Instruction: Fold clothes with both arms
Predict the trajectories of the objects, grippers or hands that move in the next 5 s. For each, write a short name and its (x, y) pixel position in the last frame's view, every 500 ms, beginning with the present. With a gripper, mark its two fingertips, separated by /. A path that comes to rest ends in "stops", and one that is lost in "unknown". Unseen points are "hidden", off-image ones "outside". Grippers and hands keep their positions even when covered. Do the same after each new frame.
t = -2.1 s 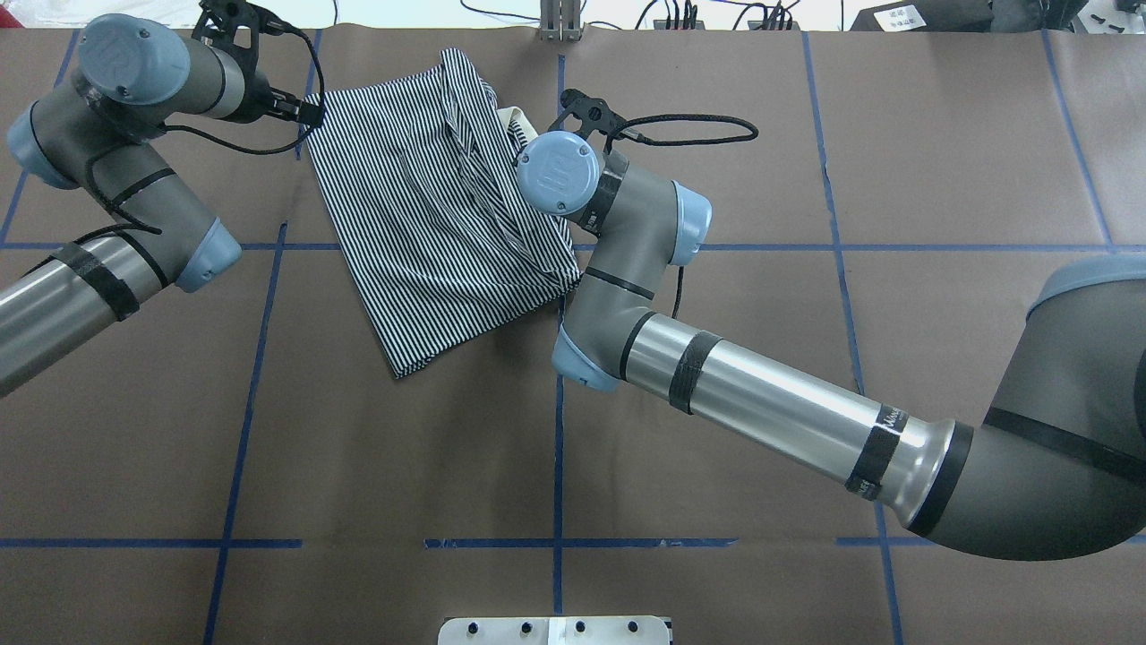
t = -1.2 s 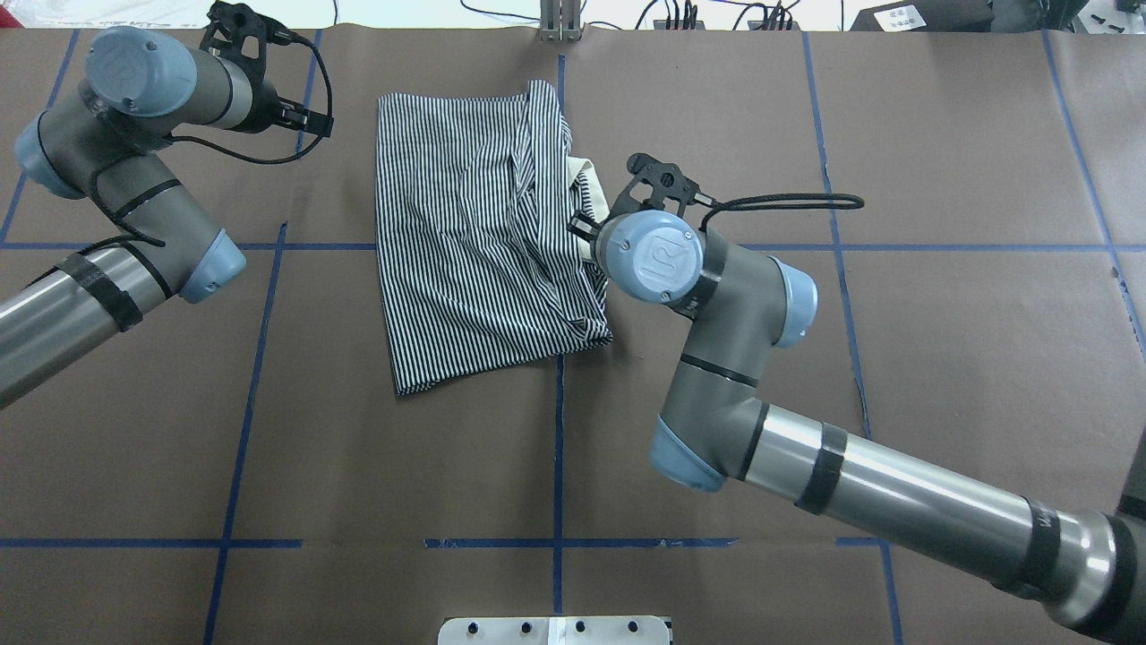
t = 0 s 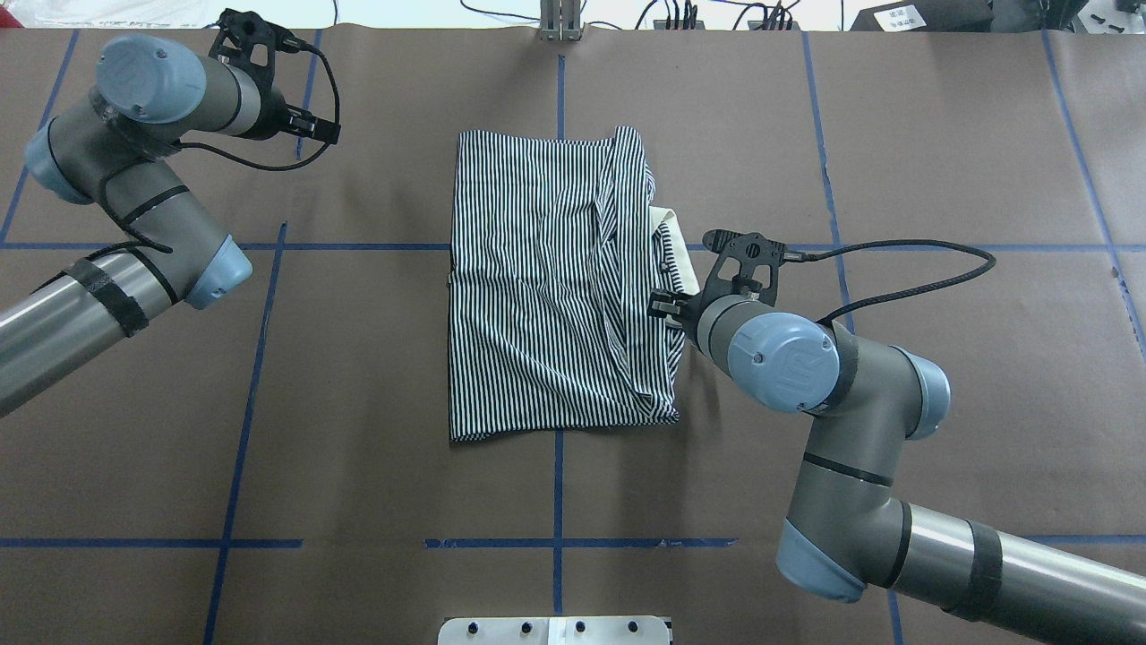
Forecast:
black-and-white striped garment: (564, 285) (564, 285) (564, 285) (564, 285) (564, 285) (572, 289) (584, 297) stops
robot's left gripper: (275, 113)/(332, 134) (280, 120)/(337, 139) (284, 121)/(341, 139) (288, 126)/(345, 144) (291, 130)/(347, 148) (298, 136)/(354, 154) stops
robot's right gripper: (665, 298)/(701, 305) (624, 335)/(691, 329) (613, 397)/(668, 379) (634, 397)/(658, 386) (649, 388)/(651, 387) (701, 389)/(701, 389) (742, 405)/(745, 404) (692, 392)/(736, 385) (657, 357)/(724, 342) (674, 363)/(721, 351) (687, 377)/(725, 368)

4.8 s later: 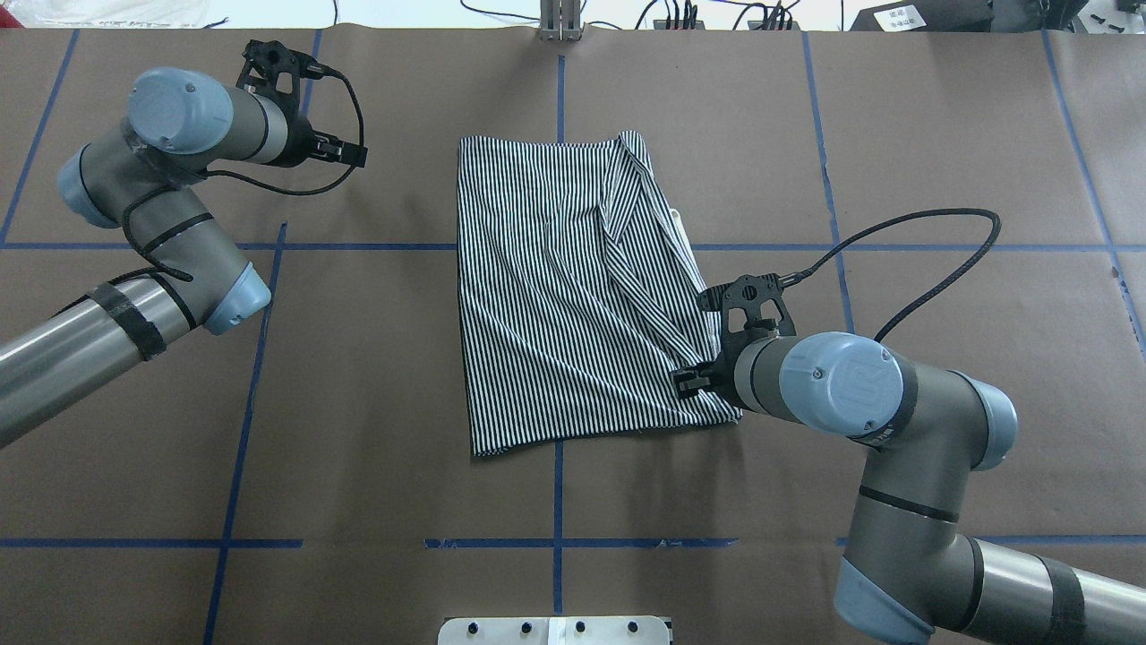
robot's right gripper: (684, 374)/(725, 364) (694, 379)/(729, 371) (700, 384)/(732, 377) (699, 390)/(726, 385) (708, 389)/(715, 388) (722, 390)/(723, 390) (714, 394)/(733, 391) (712, 396)/(728, 393) (711, 399)/(728, 396) (719, 398)/(719, 398) (717, 395)/(717, 395)

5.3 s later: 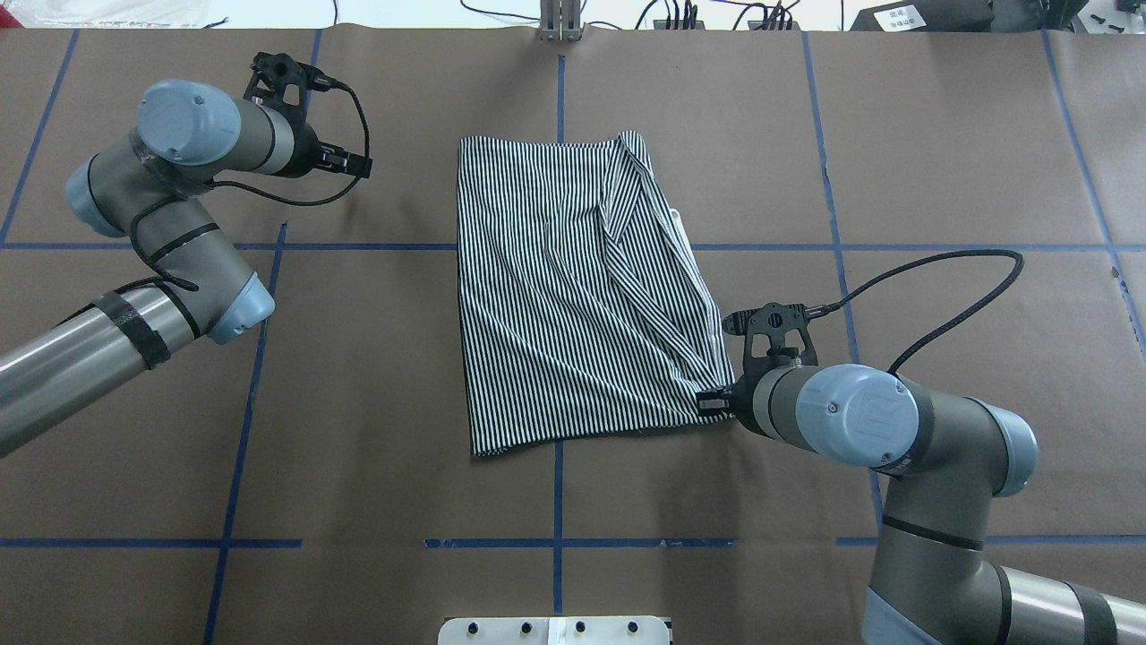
robot's left gripper: (309, 151)/(365, 168) (309, 151)/(365, 168) (310, 151)/(366, 167) (312, 151)/(367, 168) (316, 152)/(371, 169) (319, 155)/(374, 171) stops
robot's right gripper: (724, 394)/(724, 394) (741, 400)/(741, 400) (740, 447)/(740, 447) (732, 455)/(746, 457) (686, 407)/(741, 410) (643, 290)/(711, 292) (623, 213)/(688, 218) (625, 193)/(683, 198) (631, 203)/(671, 207) (634, 213)/(663, 216) (644, 215)/(645, 215)

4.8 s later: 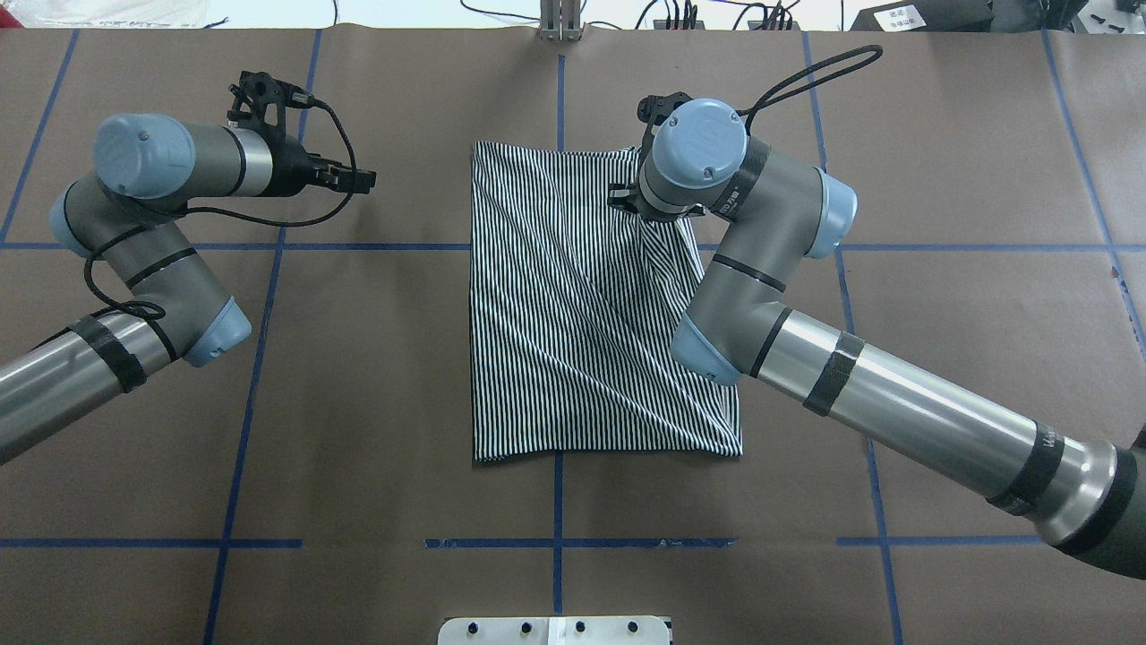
robot's left gripper: (323, 163)/(373, 179) (323, 162)/(374, 179) (323, 163)/(374, 180) (325, 165)/(375, 182) (329, 164)/(379, 180) (339, 180)/(390, 187) (391, 274)/(450, 266) (450, 384)/(501, 359) (469, 423)/(500, 405) (472, 449)/(504, 433) (472, 453)/(504, 437)
robot's right gripper: (643, 215)/(649, 216) (645, 215)/(645, 215) (669, 217)/(669, 217) (696, 221)/(697, 221) (675, 199)/(714, 201) (688, 205)/(752, 211) (721, 251)/(783, 262) (734, 259)/(793, 273) stops

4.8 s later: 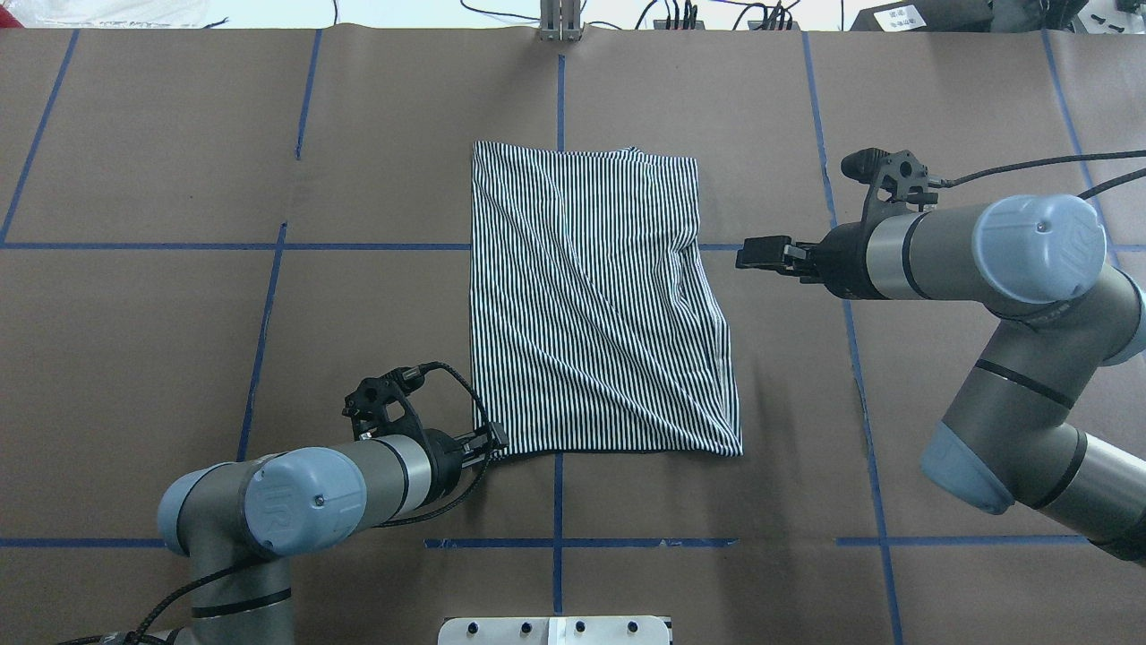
robot's left gripper: (471, 453)/(503, 437) (477, 451)/(501, 439) (476, 451)/(499, 440) (476, 452)/(499, 441) (478, 455)/(500, 443) (483, 453)/(498, 445) (490, 449)/(491, 448) (492, 450)/(494, 449) stops
robot's right gripper: (739, 260)/(797, 275) (743, 262)/(801, 277) (743, 262)/(801, 276) (743, 262)/(802, 276) (743, 262)/(802, 276) (743, 262)/(801, 277) (737, 260)/(795, 277) (710, 295)/(768, 328) (656, 372)/(708, 411) (655, 402)/(700, 443) (659, 410)/(703, 449)

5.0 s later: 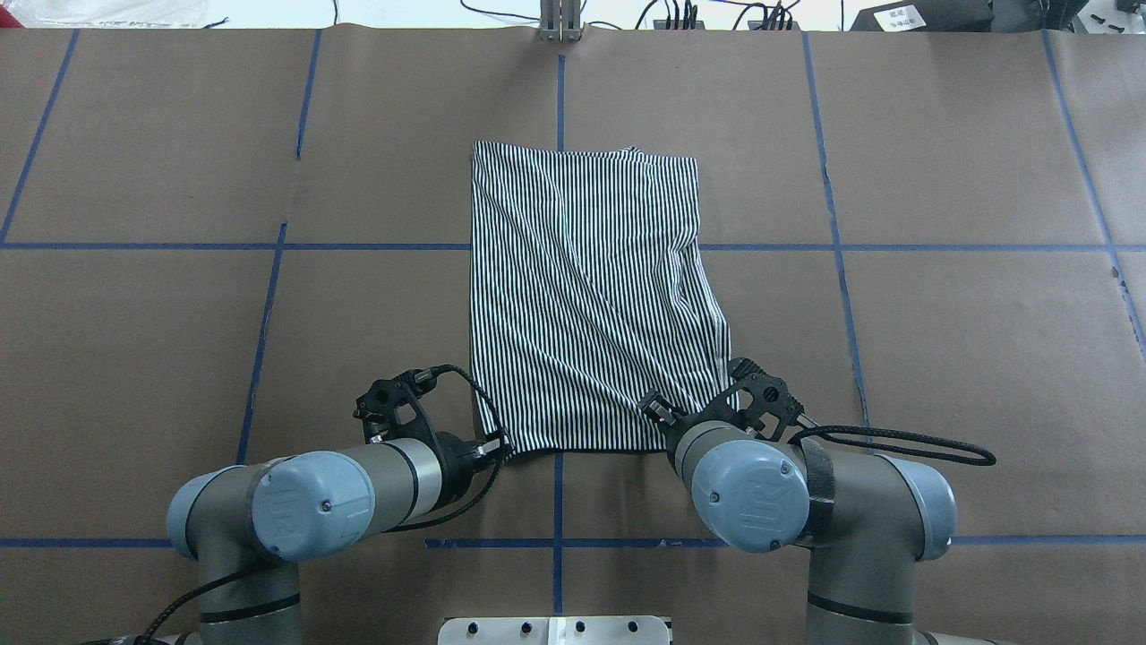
black-and-white striped garment: (598, 303) (598, 303) (598, 303) (598, 303) (598, 303) (598, 303) (597, 301) (593, 300) (578, 341) (566, 389) (561, 377)
robot's left gripper: (500, 449)/(501, 448) (499, 449)/(500, 448) (498, 449)/(499, 449) (498, 450)/(499, 449) (498, 450)/(499, 449) (497, 451)/(499, 450) (498, 451)/(499, 450) (506, 445)/(508, 444) (493, 450)/(495, 450) (445, 462)/(447, 461) (445, 329)/(447, 328)
robot's right gripper: (659, 410)/(703, 449) (662, 412)/(706, 451) (663, 413)/(707, 451) (660, 414)/(703, 452) (658, 414)/(697, 449) (669, 424)/(677, 431) (669, 420)/(670, 421) (654, 406)/(655, 407) (668, 408)/(669, 409) (691, 439)/(692, 440) (662, 377)/(664, 378)

